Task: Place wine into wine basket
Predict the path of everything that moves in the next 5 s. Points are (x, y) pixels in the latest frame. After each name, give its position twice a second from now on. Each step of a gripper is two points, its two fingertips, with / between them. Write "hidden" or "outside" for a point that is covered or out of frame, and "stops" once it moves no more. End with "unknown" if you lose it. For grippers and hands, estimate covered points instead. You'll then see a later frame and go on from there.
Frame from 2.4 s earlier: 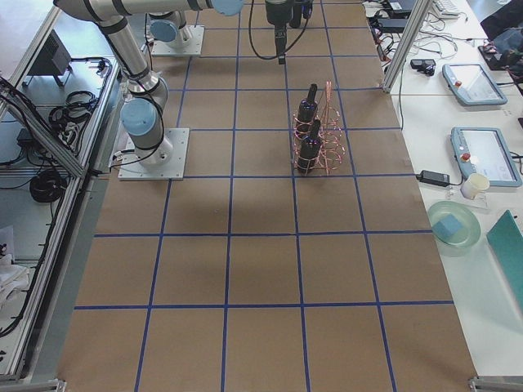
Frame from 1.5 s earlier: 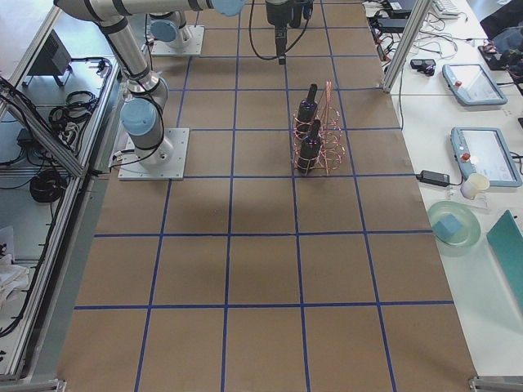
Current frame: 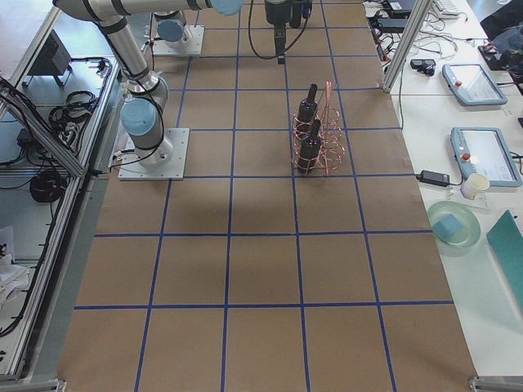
dark wine bottle: (296, 9) (296, 9) (296, 9) (296, 9) (296, 9) (296, 9) (295, 9) (294, 8) (292, 7) (286, 13) (277, 23)
robot's left gripper: outside outside outside outside outside outside outside outside outside outside outside/(283, 3)

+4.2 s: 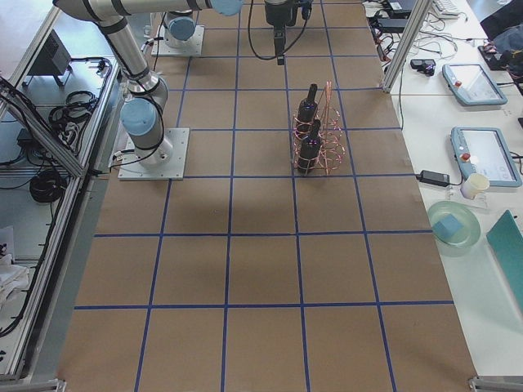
dark wine bottle: (292, 7) (283, 17) (274, 26) (266, 33) (258, 39) (255, 45) (253, 52) (251, 57) (250, 59) (248, 61) (247, 63)
robot's left gripper: outside outside (276, 5)/(279, 9) (265, 12)/(268, 15) (257, 16)/(260, 20) (255, 23)/(258, 27) (250, 32)/(254, 36) (251, 36)/(255, 40) (252, 39)/(256, 43) (250, 42)/(254, 46) (246, 43)/(250, 47)

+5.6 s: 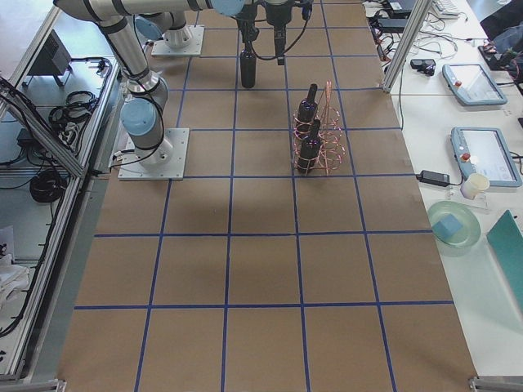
robot's left gripper: (245, 42)/(250, 47) (247, 33)/(257, 42) (257, 14)/(265, 24) outside outside outside outside outside stops
robot's right gripper: (282, 49)/(281, 65) (282, 49)/(281, 65) (283, 49)/(282, 65) (285, 44)/(283, 60) (278, 23)/(272, 38) (268, 17)/(261, 30) (255, 26)/(250, 38) (252, 31)/(248, 42) (251, 33)/(248, 43) (250, 35)/(248, 43) (248, 37)/(247, 43)

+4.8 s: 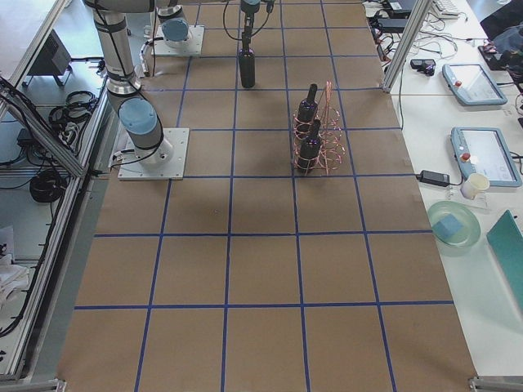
dark wine bottle: (247, 63) (246, 63) (246, 63) (250, 65) (259, 70) (268, 74) (284, 82) (304, 91) (306, 98) (309, 104) (310, 111)
robot's right gripper: (249, 36)/(248, 43) (247, 37)/(246, 43) (246, 39)/(245, 43) (247, 37)/(246, 41) (256, 35)/(255, 40) (268, 43)/(267, 49) (285, 53)/(285, 60) (304, 61)/(304, 67) (312, 78)/(312, 84) (314, 84)/(314, 90) (313, 84)/(313, 91)

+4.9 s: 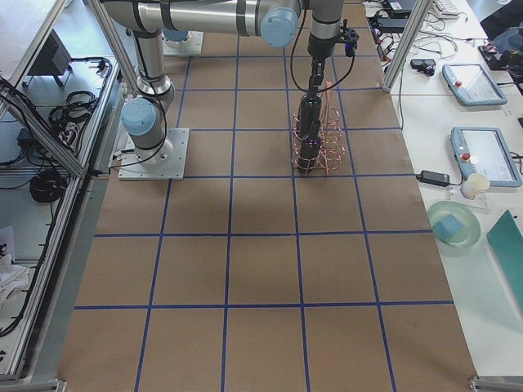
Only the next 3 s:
dark wine bottle: (311, 110) (309, 114) (308, 118) stops
robot's right gripper: (314, 84)/(313, 91) (312, 87)/(312, 94) (310, 94)/(310, 101) (309, 95)/(309, 102) (306, 80)/(307, 98) (287, 54)/(287, 72) (275, 46)/(272, 63)

